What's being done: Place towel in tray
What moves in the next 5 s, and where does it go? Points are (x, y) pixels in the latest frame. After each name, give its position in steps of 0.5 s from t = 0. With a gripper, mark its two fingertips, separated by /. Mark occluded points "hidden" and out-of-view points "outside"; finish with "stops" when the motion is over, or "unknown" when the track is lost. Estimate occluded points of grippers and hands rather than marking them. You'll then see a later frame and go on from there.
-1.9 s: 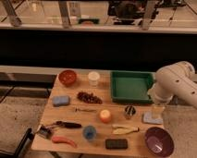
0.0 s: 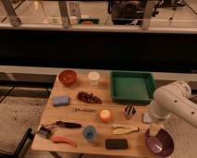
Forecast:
robot's right gripper: (151, 133)/(145, 109) (149, 137)/(143, 114) (145, 135)/(141, 111) (144, 126)/(142, 103) (147, 121)/(145, 99) (152, 119)/(149, 98) (154, 119)/(151, 99) (154, 121)/(152, 101) (155, 123)/(153, 104) (153, 125)/(151, 106) (154, 122)/(152, 109)

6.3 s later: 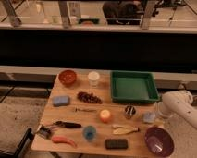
light blue folded towel: (153, 118) (153, 118) (153, 118) (153, 118) (152, 119) (152, 118) (155, 114) (150, 108) (146, 102) (142, 96) (138, 89)
robot's right gripper: (153, 127)/(151, 109) (154, 128)/(151, 108) (152, 128)/(150, 109) (152, 127)/(150, 109) (151, 122)/(150, 113) (151, 118)/(151, 117) (152, 114)/(152, 112) (148, 105)/(148, 104) (136, 92)/(136, 90) (129, 85)/(128, 78) (132, 84)/(132, 83)

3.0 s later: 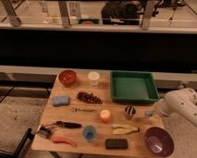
light blue folded towel: (155, 114) (150, 108) (146, 102) (142, 96) (138, 89) (137, 86) (138, 86) (139, 86) (137, 86) (135, 88) (132, 91)
robot's right gripper: (152, 114)/(152, 112) (148, 105)/(148, 104) (136, 92)/(136, 90) (129, 85)/(128, 78) (132, 84)/(132, 83) (133, 85)/(133, 82) (135, 87)/(135, 83) (139, 91)/(138, 82) (136, 94)/(134, 77) (133, 90)/(131, 74) (134, 89)/(132, 72)

